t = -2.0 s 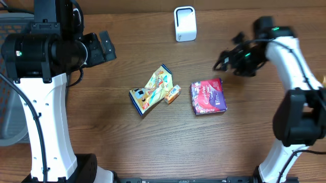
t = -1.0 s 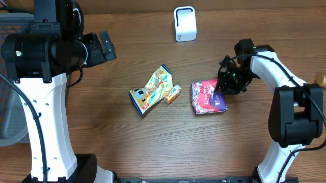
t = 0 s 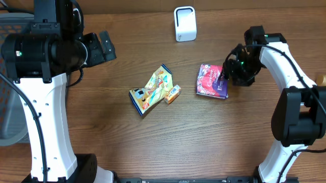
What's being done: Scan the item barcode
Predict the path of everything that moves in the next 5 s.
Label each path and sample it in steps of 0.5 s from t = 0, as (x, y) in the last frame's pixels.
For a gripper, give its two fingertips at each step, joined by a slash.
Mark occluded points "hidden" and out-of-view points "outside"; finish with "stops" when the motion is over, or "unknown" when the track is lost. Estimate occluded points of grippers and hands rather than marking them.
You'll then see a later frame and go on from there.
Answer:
pink and purple Carefree pack: (212, 81) (212, 81) (212, 81) (212, 82) (212, 82) (214, 83) (217, 85) (212, 81) (212, 82) (213, 82) (201, 77)
robot's right gripper: (219, 81)/(233, 85) (216, 77)/(232, 81) (220, 68)/(236, 70) (196, 73)/(213, 71) (200, 74)/(217, 72) (202, 78)/(217, 76) (209, 79)/(215, 78) (205, 69)/(205, 69) (196, 72)/(210, 72) (202, 79)/(207, 79) (203, 77)/(203, 77)

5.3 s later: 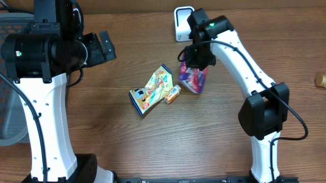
pink and purple Carefree pack: (194, 74) (188, 74) (195, 77) (195, 77) (201, 78) (208, 80) (212, 82) stops
robot's right gripper: (192, 68)/(192, 68) (202, 68)/(202, 68) (223, 75)/(223, 75) (194, 61)/(194, 61) (202, 76)/(202, 76) (222, 70)/(230, 71) (218, 72)/(218, 72) (224, 70)/(227, 71) (231, 54)/(254, 61) (227, 63)/(250, 69) (216, 78)/(230, 83)

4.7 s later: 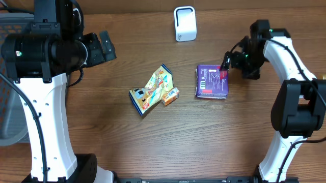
pink and purple Carefree pack: (212, 82) (212, 82) (214, 81) (244, 70) (259, 80) (258, 88) (241, 94) (226, 96) (223, 97) stops
robot's right gripper: (219, 71)/(240, 77) (216, 79)/(226, 83) (223, 80)/(223, 80) (257, 70)/(257, 70) (271, 73)/(271, 73) (271, 84)/(271, 84) (235, 89)/(238, 89) (197, 86)/(219, 82) (223, 64)/(246, 68) (229, 81)/(241, 88) (229, 92)/(236, 96)

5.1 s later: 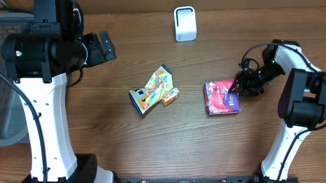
pink and purple Carefree pack: (222, 97) (217, 85) (208, 39) (203, 55) (203, 55) (203, 55) (206, 55) (208, 55) (208, 55) (208, 55) (216, 42)
robot's right gripper: (229, 93)/(235, 96) (227, 83)/(227, 83) (217, 41)/(217, 41) (192, 25)/(192, 25) (217, 40)/(224, 49) (211, 42)/(222, 48) (204, 50)/(216, 54) (219, 44)/(232, 50) (213, 54)/(226, 60) (217, 56)/(218, 57) (225, 41)/(226, 42)

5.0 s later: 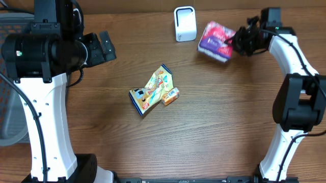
pink and purple Carefree pack: (216, 42) (195, 17) (185, 13) (188, 11) (251, 13) hidden hidden hidden hidden hidden hidden
robot's right gripper: (225, 41)/(226, 42) (201, 20)/(202, 21) (191, 15)/(192, 15) (193, 17)/(193, 18) (259, 9)/(260, 10) outside outside outside outside outside outside

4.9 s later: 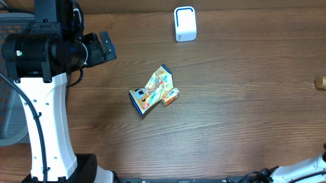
small orange packet: (171, 96) (171, 96) (171, 96) (173, 98) (176, 100) (179, 102) (179, 102) (179, 100) (185, 90) (176, 98) (202, 102)
robot's right gripper: outside (243, 45)/(253, 53) (181, 85)/(181, 85) (172, 96)/(172, 96) (202, 99)/(202, 99) (176, 92)/(181, 93) (172, 98)/(177, 99) (179, 101)/(180, 101) (185, 86)/(185, 86) (174, 93)/(174, 93) (198, 98)/(203, 101)

